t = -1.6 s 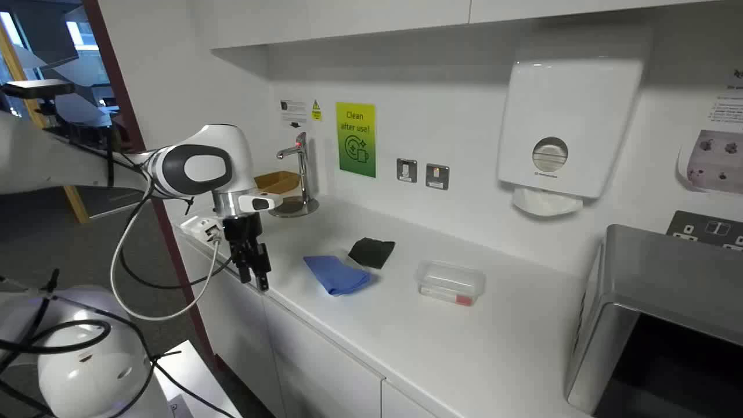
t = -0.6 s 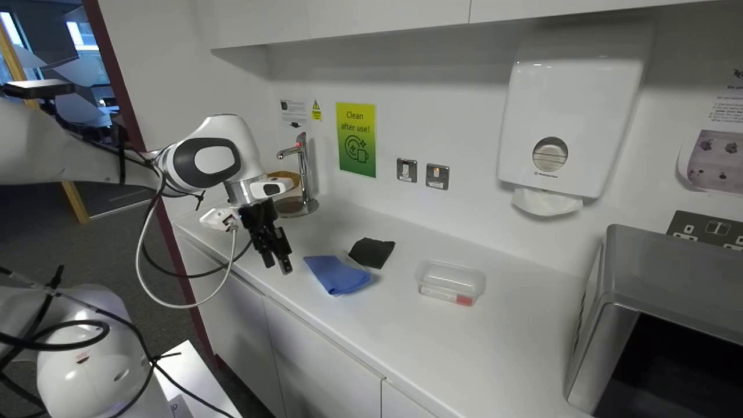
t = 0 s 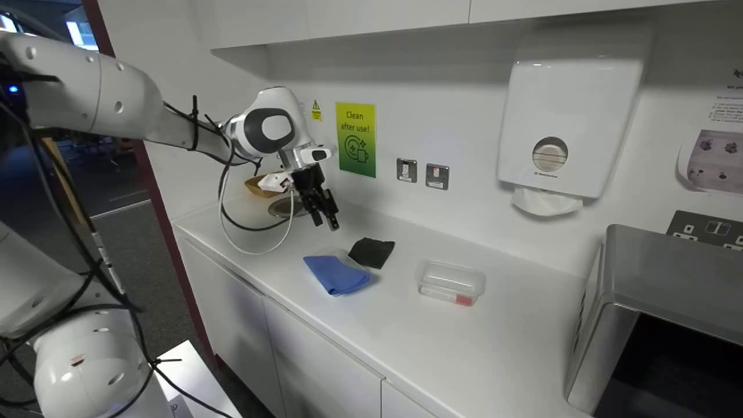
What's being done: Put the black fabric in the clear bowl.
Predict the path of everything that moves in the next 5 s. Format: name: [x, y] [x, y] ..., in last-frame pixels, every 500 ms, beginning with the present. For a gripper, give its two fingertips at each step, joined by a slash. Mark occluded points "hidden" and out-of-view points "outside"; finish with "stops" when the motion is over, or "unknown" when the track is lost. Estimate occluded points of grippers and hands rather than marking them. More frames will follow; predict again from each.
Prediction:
gripper: [337, 230]/[321, 225] [351, 227]/[335, 225] [351, 226]/[336, 224] [351, 226]/[336, 224] [351, 229]/[335, 227] [356, 227]/[340, 229] [369, 224]/[353, 229] [369, 222]/[353, 227] [368, 222]/[353, 228] stops

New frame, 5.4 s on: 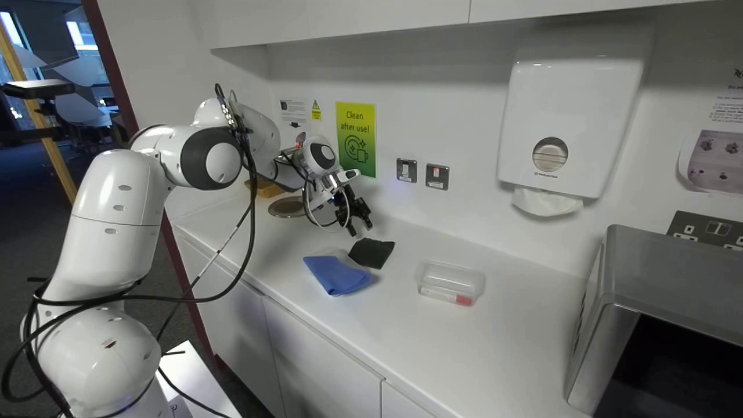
black fabric: [371, 252] [371, 252] [371, 252] [371, 252] [374, 253] [379, 256] [380, 257] [382, 257] [385, 258] [395, 259] [397, 258]
gripper: [370, 229]/[355, 235] [371, 234]/[355, 240] [371, 235]/[356, 241] [370, 238]/[355, 244] [373, 239]/[358, 245] [377, 242]/[363, 249] [377, 241]/[361, 249] [379, 242]/[361, 251] [385, 244]/[367, 253] [385, 249]/[376, 253] [381, 251]/[381, 251]

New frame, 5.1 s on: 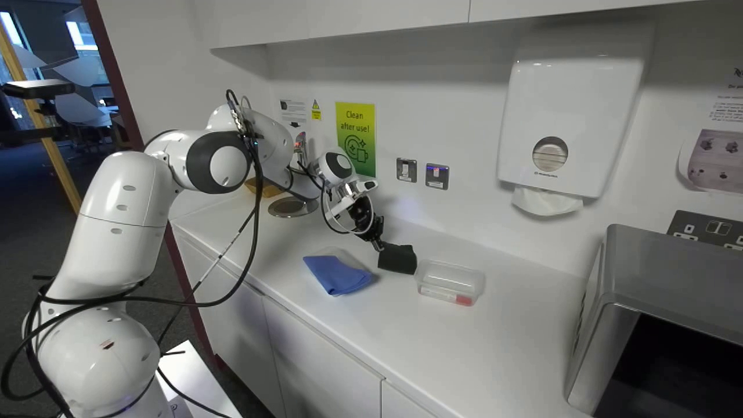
black fabric: [397, 258] [396, 248] [384, 219] [355, 203] [322, 199] [307, 196] [308, 203] [318, 210] [321, 216] [323, 222] [325, 229]
gripper: [381, 251]/[381, 251] [382, 239]/[381, 239] [375, 207]/[375, 207] [343, 195]/[343, 195] [311, 191]/[311, 191] [296, 189]/[296, 189] [298, 196]/[298, 196] [310, 205]/[310, 205] [303, 205]/[303, 205] [304, 211]/[304, 211] [312, 217]/[312, 217]

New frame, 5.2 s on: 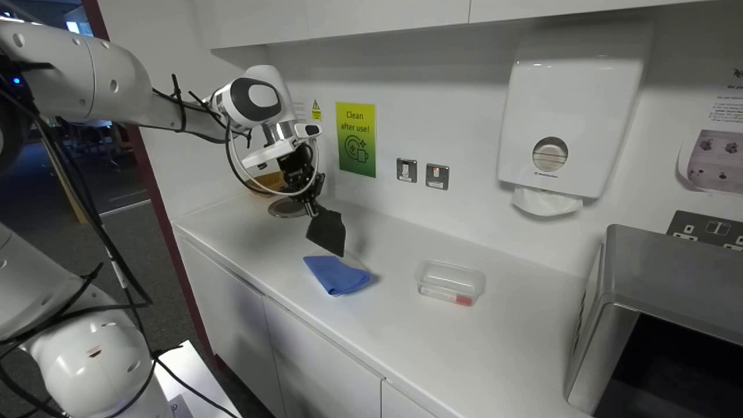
black fabric: [326, 231] [329, 237] [330, 245] [331, 253] [331, 258] [332, 256] [335, 254] [337, 251] [338, 249] stops
gripper: [316, 216]/[316, 216] [319, 218]/[319, 219] [315, 232]/[314, 232] [313, 241]/[313, 241] [321, 237]/[321, 237] [321, 239]/[321, 239] [325, 238]/[325, 238] [331, 232]/[331, 232] stops

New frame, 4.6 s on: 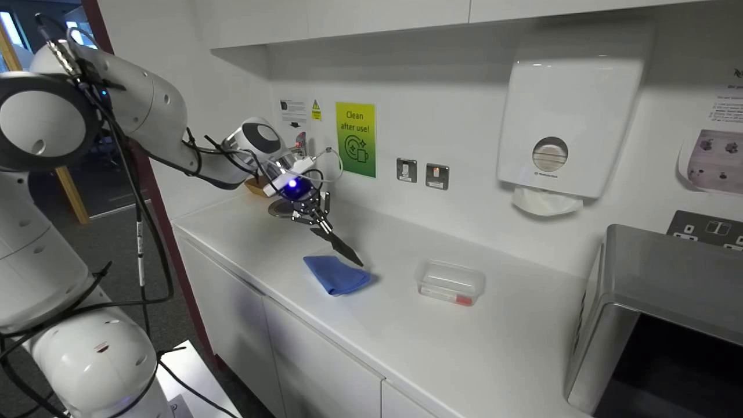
black fabric: [339, 246] [337, 244] [334, 243] [330, 243] [328, 245] [327, 249] [328, 254] [330, 258] [329, 263] [326, 270] [325, 273]
gripper: [331, 232]/[331, 232] [329, 229]/[329, 230] [325, 229]/[325, 229] [321, 228]/[321, 229] [320, 230]/[319, 230] [319, 233]/[318, 234] [319, 238]/[318, 238] [320, 245]/[320, 245] [321, 245]/[320, 245] [326, 241]/[314, 249] [331, 233]/[305, 250]

